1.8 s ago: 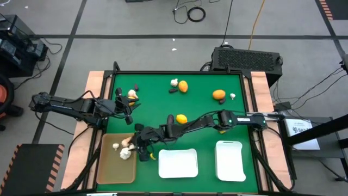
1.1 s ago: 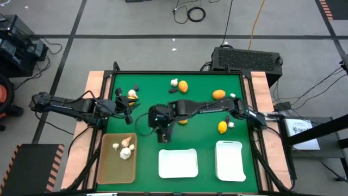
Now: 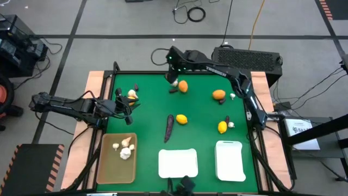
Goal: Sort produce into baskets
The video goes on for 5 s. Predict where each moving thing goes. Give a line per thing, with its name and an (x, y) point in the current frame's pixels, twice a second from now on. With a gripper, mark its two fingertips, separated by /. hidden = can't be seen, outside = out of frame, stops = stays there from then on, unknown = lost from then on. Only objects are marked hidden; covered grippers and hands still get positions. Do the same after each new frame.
white garlic bulb: (174, 83) (174, 83) (175, 83) (176, 84) (176, 85) (173, 91) (170, 97) hidden hidden hidden hidden
orange mango: (183, 86) (183, 86) (185, 86) (187, 86) (193, 87) (198, 88) (197, 89) stops
robot's left gripper: (139, 100)/(140, 104) (139, 100)/(140, 104) (139, 100)/(140, 104) (139, 100)/(140, 104) (139, 101)/(140, 105) (138, 101)/(140, 105) (138, 101)/(140, 105) (138, 101)/(140, 105) (138, 101)/(140, 105) (130, 92)/(133, 95) (130, 91)/(133, 95)
robot's right gripper: (171, 73)/(175, 70) (169, 80)/(173, 77) (174, 83)/(178, 80) (177, 83)/(179, 82) (176, 84)/(176, 84) (171, 85)/(171, 85) (162, 102)/(162, 102) (155, 115)/(155, 115) (151, 117)/(151, 117) (152, 119)/(152, 119) (151, 121)/(151, 121)

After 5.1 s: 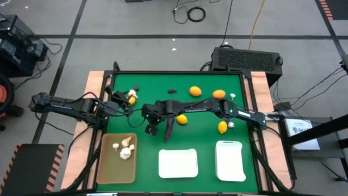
white garlic bulb: hidden hidden hidden hidden hidden hidden (136, 139) (127, 140) (124, 145) (126, 143) (129, 140)
robot's right gripper: (150, 121)/(150, 121) (149, 122)/(151, 116) (150, 121)/(155, 113) (151, 125)/(157, 117) (152, 126)/(156, 120) (146, 133)/(148, 128) (137, 143)/(138, 137) (124, 143)/(125, 137) (120, 149)/(120, 142) (120, 151)/(120, 140) (152, 131)/(152, 122)

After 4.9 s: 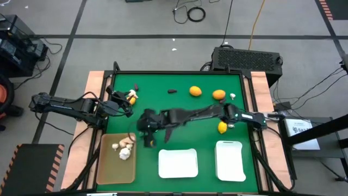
small white garlic: (233, 96) hidden hidden hidden (233, 96) (233, 96) (233, 93) (197, 93) (161, 123) (144, 144) (137, 155)
robot's left gripper: (131, 92)/(134, 95) (132, 94)/(135, 98) (135, 99)/(137, 102) stops
robot's right gripper: (141, 136)/(141, 126) (181, 111)/(183, 103) (218, 104)/(222, 98) (228, 99)/(234, 96) (230, 96)/(236, 94) (230, 98)/(235, 95) (232, 95)/(235, 94) (195, 93)/(197, 91) (157, 131)/(157, 127) (131, 154)/(130, 150) (126, 157)/(124, 149)

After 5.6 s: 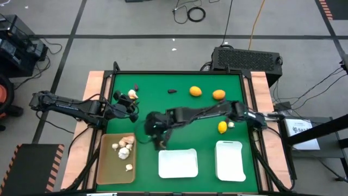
garlic bulb with stem: (132, 94) hidden (132, 94) (130, 93) (129, 93) (129, 93) (129, 93) (130, 93) (131, 89) (142, 109) (136, 128)
robot's left gripper: (137, 99)/(139, 102) (134, 89)/(137, 91) (132, 89)/(135, 91) (130, 90)/(134, 93) (127, 87)/(134, 91) (126, 87)/(133, 91) (124, 93)/(131, 96) (126, 92)/(132, 95) (130, 88)/(133, 90) (142, 104)/(145, 108) (131, 136)/(134, 140)
robot's right gripper: (151, 141)/(150, 132) (175, 119)/(175, 112) (187, 105)/(189, 99) (196, 97)/(198, 90) (193, 99)/(196, 92) (195, 104)/(197, 97) stops

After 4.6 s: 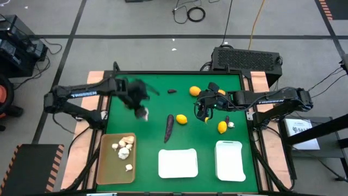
garlic bulb with stem: (144, 113) (134, 132) (124, 152) (121, 160) (121, 160) (122, 161) (122, 161) (123, 162) (124, 162) stops
robot's left gripper: (142, 111)/(144, 115) (127, 141)/(130, 146) (113, 157)/(114, 164) (115, 156)/(117, 164) (118, 154)/(120, 162) (121, 152)/(122, 160) (121, 151)/(122, 159) (121, 150)/(123, 158) (125, 149)/(126, 157) (124, 149)/(126, 161) (129, 145)/(130, 157)

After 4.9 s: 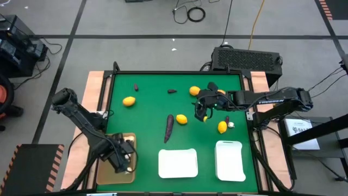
small white garlic: (231, 125) hidden hidden hidden hidden hidden hidden hidden hidden (155, 128) (144, 140)
robot's left gripper: (125, 149)/(127, 160) (139, 131)/(138, 142) (138, 116)/(139, 127) (147, 118)/(147, 130) (148, 117)/(148, 129) (147, 117)/(147, 129) (147, 117)/(147, 129) (143, 114)/(145, 125) (136, 103)/(141, 113) (136, 96)/(142, 104) (135, 94)/(141, 102)
robot's right gripper: (191, 103)/(194, 97) (203, 118)/(205, 112) (229, 123)/(234, 118) (233, 129)/(236, 123) (231, 129)/(235, 121) (231, 130)/(234, 123) (231, 128)/(232, 125) (227, 125)/(228, 122) (183, 116)/(184, 112) (150, 132)/(149, 128) (127, 149)/(126, 145)

